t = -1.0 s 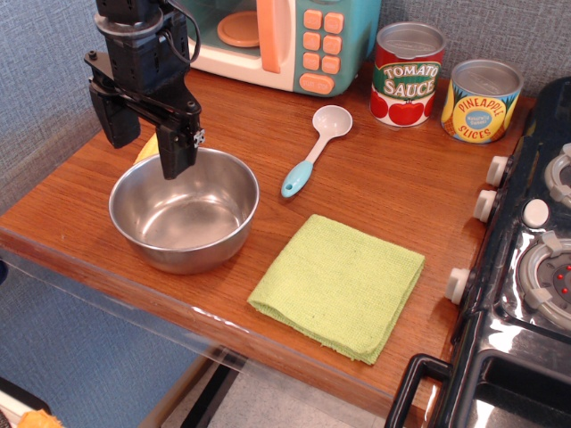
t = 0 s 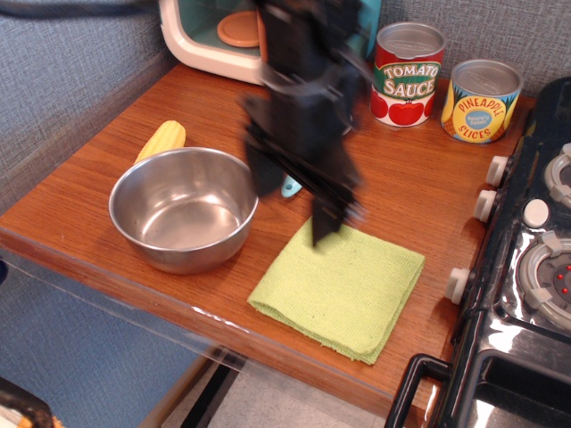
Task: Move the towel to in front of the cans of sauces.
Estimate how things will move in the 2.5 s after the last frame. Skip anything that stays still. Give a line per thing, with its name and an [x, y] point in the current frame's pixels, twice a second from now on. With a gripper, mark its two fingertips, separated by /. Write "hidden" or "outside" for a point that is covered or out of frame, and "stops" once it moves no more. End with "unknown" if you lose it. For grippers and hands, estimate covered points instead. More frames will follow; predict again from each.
green folded towel: [339, 286] [339, 279] [339, 266] [380, 201] [413, 165] [416, 166]
black robot gripper: [265, 193]/[321, 243] [284, 253]/[340, 298] [282, 279]/[338, 314] [334, 211]/[390, 237] [371, 175]/[425, 198] [397, 115]/[458, 141]

